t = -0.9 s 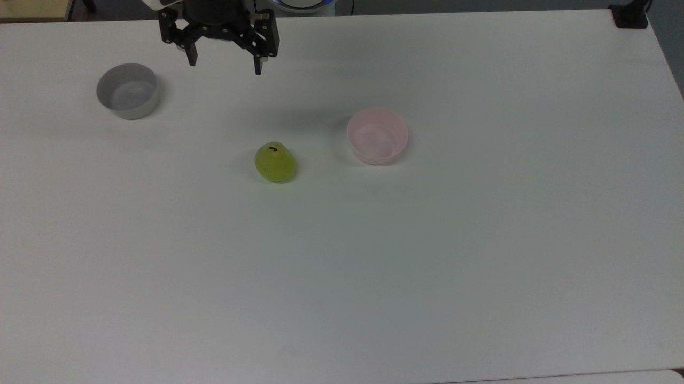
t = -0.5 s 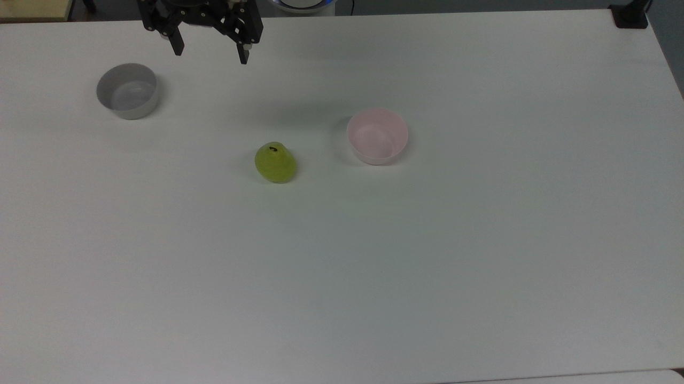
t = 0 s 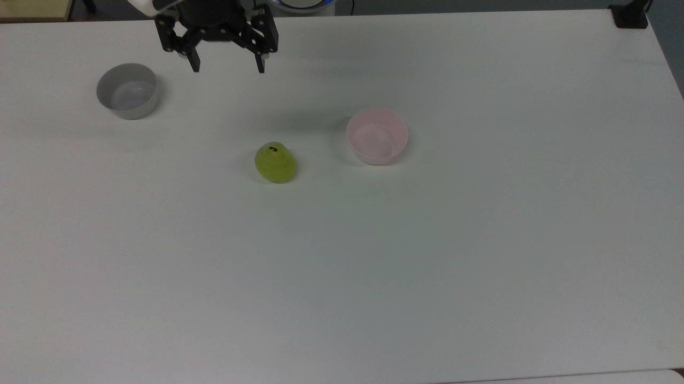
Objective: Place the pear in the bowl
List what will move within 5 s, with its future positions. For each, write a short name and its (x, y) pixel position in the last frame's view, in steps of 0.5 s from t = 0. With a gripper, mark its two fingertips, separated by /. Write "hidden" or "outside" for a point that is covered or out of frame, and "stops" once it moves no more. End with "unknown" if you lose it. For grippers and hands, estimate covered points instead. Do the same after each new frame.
green pear: (276, 162) (276, 162) (276, 162) (276, 163) (270, 154) (267, 114) (340, 109) (384, 112) (384, 125) (376, 132) (371, 133)
gripper: (203, 73)/(262, 73) (247, 144)/(298, 139) (246, 162)/(290, 153) (252, 170)/(293, 161) (254, 168)/(287, 161) (237, 118)/(277, 112) (344, 113)/(379, 103) (372, 113)/(404, 102) (368, 136)/(398, 124) (360, 139)/(398, 124) (357, 135)/(399, 122)

